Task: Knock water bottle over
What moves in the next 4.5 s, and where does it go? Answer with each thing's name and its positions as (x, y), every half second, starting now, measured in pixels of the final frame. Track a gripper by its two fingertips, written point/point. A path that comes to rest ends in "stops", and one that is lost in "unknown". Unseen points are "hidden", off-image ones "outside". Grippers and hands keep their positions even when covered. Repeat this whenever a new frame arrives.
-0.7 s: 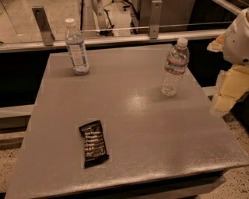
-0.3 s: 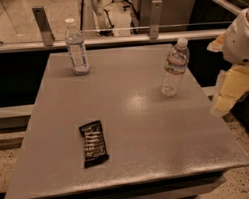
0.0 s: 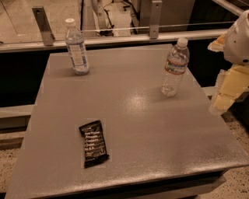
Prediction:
clear water bottle with red-edged label: (175, 68) (175, 68) (175, 68) (175, 68) (175, 68) (172, 69) (155, 85) (146, 101) (158, 103) (157, 102)
robot gripper with yellow fingers: (209, 47)/(214, 112) (207, 50)/(206, 107) (202, 53)/(199, 106) (195, 57)/(192, 107) (188, 61)/(185, 108) (178, 63)/(175, 111) (168, 62)/(168, 113) (162, 60)/(166, 112) (166, 58)/(171, 110) (176, 54)/(183, 106)

